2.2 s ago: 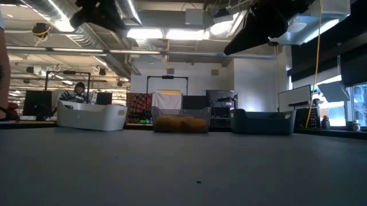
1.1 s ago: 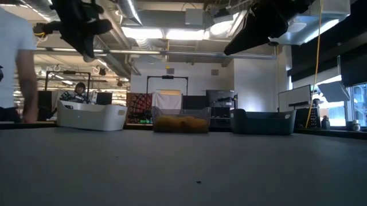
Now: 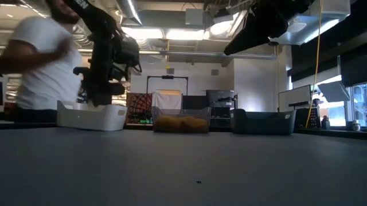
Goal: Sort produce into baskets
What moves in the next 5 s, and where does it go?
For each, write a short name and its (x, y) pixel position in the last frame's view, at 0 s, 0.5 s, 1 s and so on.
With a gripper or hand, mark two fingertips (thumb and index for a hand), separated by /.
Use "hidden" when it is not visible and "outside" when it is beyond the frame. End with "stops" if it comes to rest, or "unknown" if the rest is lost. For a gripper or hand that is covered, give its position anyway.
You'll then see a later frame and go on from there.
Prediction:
green oval fruit: hidden hidden hidden hidden hidden hidden hidden hidden (297, 62) (260, 80) (258, 106)
passer-by's hand: (67, 39)/(72, 41) (145, 84)/(150, 89) (177, 93)/(180, 99) (195, 99)/(200, 106) outside outside outside outside outside outside outside
robot's left gripper: (93, 103)/(96, 105) (96, 98)/(105, 103) (117, 84)/(126, 85) (147, 63)/(156, 55) (145, 51)/(154, 38) (144, 50)/(153, 36) (144, 51)/(152, 37) (145, 50)/(153, 38) (146, 50)/(155, 40) (146, 50)/(155, 40) (147, 52)/(155, 43)
robot's right gripper: (226, 54)/(227, 52) (225, 54)/(226, 52) (265, 27)/(256, 29) outside outside outside outside outside (300, 75)/(298, 73) (259, 88)/(263, 86) (259, 113)/(263, 111)

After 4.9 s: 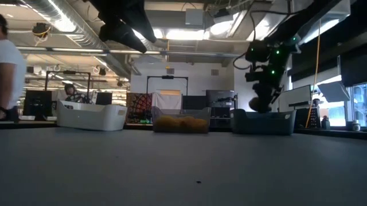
green oval fruit: (258, 104) (257, 113) stops
robot's left gripper: (146, 51)/(155, 42) (150, 56)/(156, 50) (142, 59)/(142, 59) (117, 67)/(117, 67) (115, 52)/(115, 52) (100, 46)/(99, 46) (94, 48)/(94, 48) stops
robot's right gripper: (260, 111)/(264, 109) (258, 108)/(264, 105) (262, 62)/(263, 64) (276, 37)/(276, 37) (283, 60)/(283, 61) (285, 64)/(284, 65) (287, 66)/(287, 66) stops

